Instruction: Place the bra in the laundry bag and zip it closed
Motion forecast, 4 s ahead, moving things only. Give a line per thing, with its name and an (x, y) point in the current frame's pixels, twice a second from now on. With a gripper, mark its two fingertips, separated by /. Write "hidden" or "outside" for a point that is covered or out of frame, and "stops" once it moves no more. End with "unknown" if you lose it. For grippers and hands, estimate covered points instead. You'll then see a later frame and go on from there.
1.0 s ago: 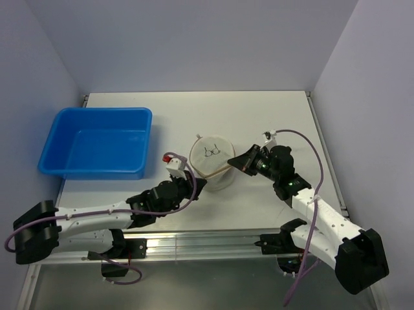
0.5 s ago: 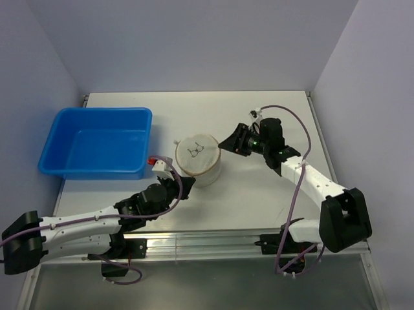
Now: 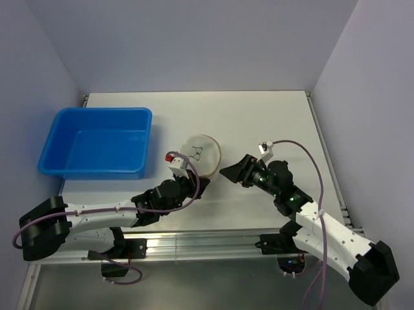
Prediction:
robot's left gripper: (209, 179)/(209, 179) (209, 179)/(209, 179) (186, 175)/(186, 175) (194, 179)/(194, 179) (210, 182)/(210, 182) (199, 181)/(199, 181) (193, 176)/(194, 176) (163, 158)/(183, 159) (141, 163)/(161, 162)
robot's right gripper: (220, 170)/(228, 173) (215, 167)/(215, 167) (223, 156)/(223, 156) (217, 155)/(227, 159) (212, 172)/(217, 174) (221, 164)/(221, 164) (220, 163)/(220, 163) (235, 146)/(250, 148) (271, 144)/(289, 148)

